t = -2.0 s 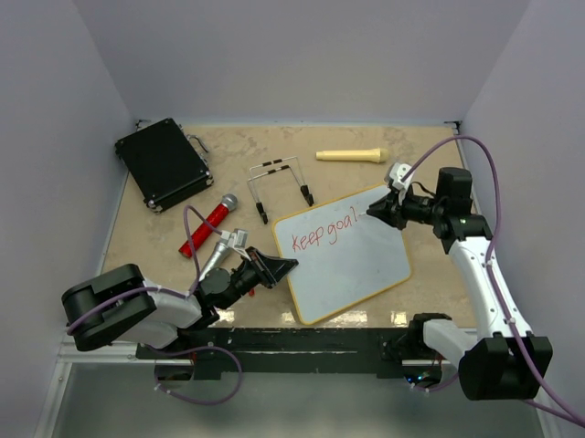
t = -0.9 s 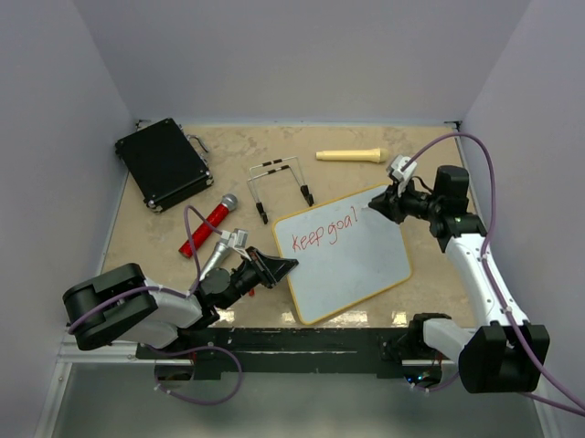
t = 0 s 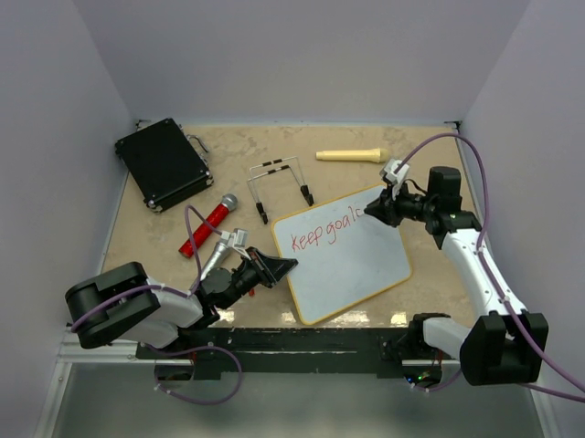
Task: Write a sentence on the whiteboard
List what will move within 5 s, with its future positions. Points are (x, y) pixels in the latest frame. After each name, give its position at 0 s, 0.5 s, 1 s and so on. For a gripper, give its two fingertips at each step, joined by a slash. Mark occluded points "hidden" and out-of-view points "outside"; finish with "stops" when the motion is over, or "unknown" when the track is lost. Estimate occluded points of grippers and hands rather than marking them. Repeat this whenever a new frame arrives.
white marker with red tip: (375, 210) (376, 212) (377, 211) (381, 208) (384, 206) (386, 203) (387, 201) (388, 201) stops
robot's right gripper: (366, 209)/(368, 206) (370, 209)/(371, 206) (364, 211)/(365, 209) (376, 201)/(378, 198) (379, 201)/(381, 198) (378, 199)/(380, 196) (378, 200)/(380, 198) (378, 203)/(380, 201) (380, 201)/(382, 199) (379, 207)/(381, 205) (383, 202)/(385, 199)

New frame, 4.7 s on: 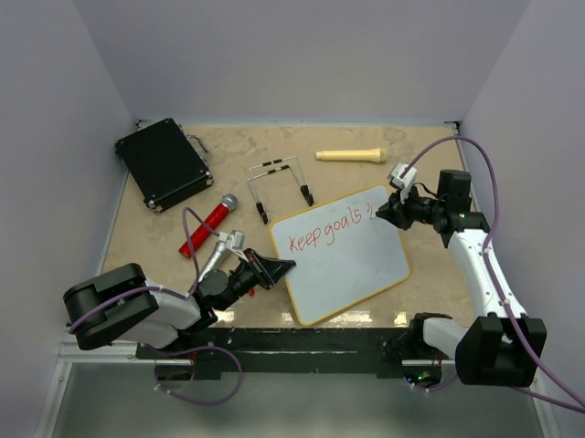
yellow-framed whiteboard: (341, 253) (341, 253) (341, 253) (341, 253) (341, 253) (341, 253) (343, 249) (347, 236) (350, 229) stops
white marker with red tip: (387, 213) (392, 199) (390, 204) (392, 201) (394, 198) (395, 202) (393, 200) (377, 214) (372, 223) (369, 230) (369, 239)
robot's left gripper: (294, 261)/(294, 261) (294, 261)/(295, 261) (294, 261)/(294, 261) (294, 261)/(294, 261) (294, 261)/(295, 261) (294, 261)/(295, 261) (298, 258)/(298, 258) (306, 241)/(306, 241) stops
robot's right gripper: (378, 212)/(380, 209) (385, 196)/(387, 194) (382, 204)/(384, 201) (382, 203)/(384, 201) (386, 195)/(389, 193) (389, 205)/(391, 203) (381, 199)/(383, 196) (369, 214)/(370, 210) (364, 222)/(365, 219) (362, 228)/(362, 225) (360, 240)/(360, 237)

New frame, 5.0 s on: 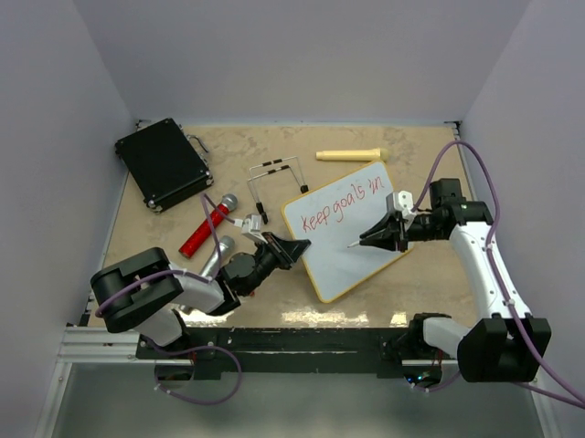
yellow-framed whiteboard: (346, 231) (354, 231) (358, 233) (362, 235) (361, 235) (356, 237) stops
white marker with red tip: (369, 240) (377, 228) (368, 235) (360, 242) (360, 246) (360, 252) (350, 250) (342, 249) stops
robot's right gripper: (361, 240)/(361, 237) (369, 226)/(370, 222) (361, 237)/(362, 233) (350, 241)/(350, 237) (350, 246)/(350, 243) (349, 254)/(349, 250) (339, 247)/(339, 243) (329, 246)/(329, 243) stops

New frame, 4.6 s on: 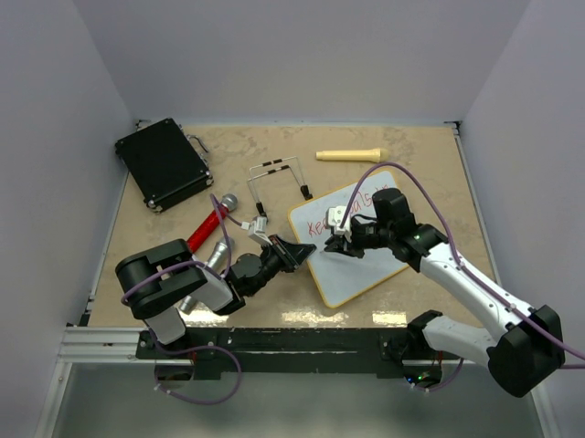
white marker with red tip: (337, 248) (339, 250) (341, 252) (340, 254) (348, 243) stops
robot's right gripper: (325, 247)/(325, 243) (326, 247)/(327, 244) (329, 250)/(330, 247) (326, 253)/(326, 250) (338, 239)/(339, 235) (338, 238)/(338, 235) (331, 241)/(331, 237) (331, 239)/(331, 236) (331, 247)/(331, 243) (331, 242)/(332, 239) (332, 251)/(332, 247)

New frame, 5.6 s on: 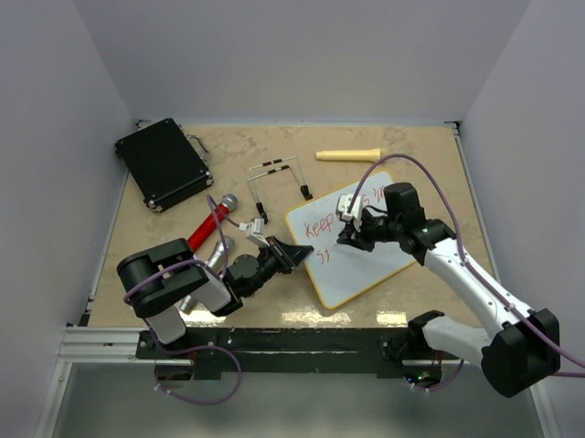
white marker with red tip: (349, 240) (349, 239) (347, 242) (347, 241) (348, 239) (349, 241) (348, 254) (350, 239) (357, 232) stops
robot's right gripper: (338, 239)/(339, 236) (338, 237)/(339, 234) (334, 241)/(335, 237) (337, 242)/(337, 239) (338, 237)/(338, 234) (338, 239)/(339, 236) (338, 254)/(338, 251) (340, 237)/(341, 233) (347, 229)/(347, 225) stops

